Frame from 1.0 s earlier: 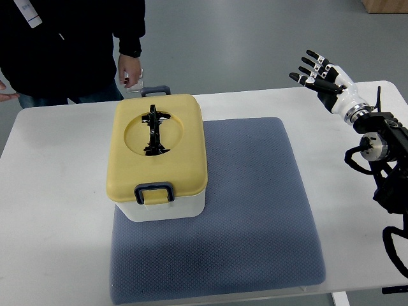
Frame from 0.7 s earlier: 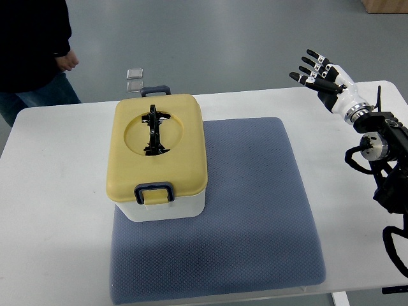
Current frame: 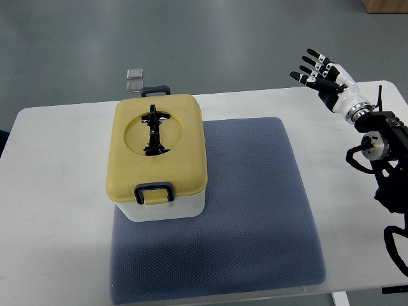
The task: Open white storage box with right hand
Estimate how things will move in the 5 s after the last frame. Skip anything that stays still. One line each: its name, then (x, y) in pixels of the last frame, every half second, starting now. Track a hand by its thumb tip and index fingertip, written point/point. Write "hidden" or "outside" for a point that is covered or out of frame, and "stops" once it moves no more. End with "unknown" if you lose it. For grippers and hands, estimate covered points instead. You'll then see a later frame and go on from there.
white and black robot hand: (291, 74)/(300, 67) (287, 78)/(297, 69) (287, 73)/(296, 60) (247, 51)/(245, 24) (191, 75)/(151, 39) (163, 96)/(98, 71) (168, 110)/(106, 102) (173, 124)/(114, 132) (170, 126)/(127, 134) (166, 127)/(140, 136) (163, 126)/(152, 133)

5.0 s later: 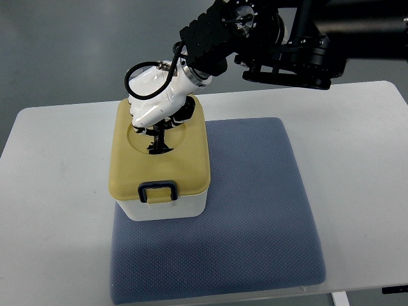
yellow box lid with black handle: (159, 145) (157, 142) (165, 124) (215, 80) (268, 87) (278, 127) (273, 156) (270, 166) (266, 168) stops
white and black robot hand: (163, 126)/(152, 133) (160, 120)/(147, 128) (168, 87)/(149, 97) (229, 39)/(209, 46) (291, 51)/(272, 53) (303, 94)/(284, 97) (297, 128)/(278, 131) (292, 145)/(263, 142) (287, 132)/(252, 125) (286, 93)/(269, 86) (285, 54)/(285, 47)

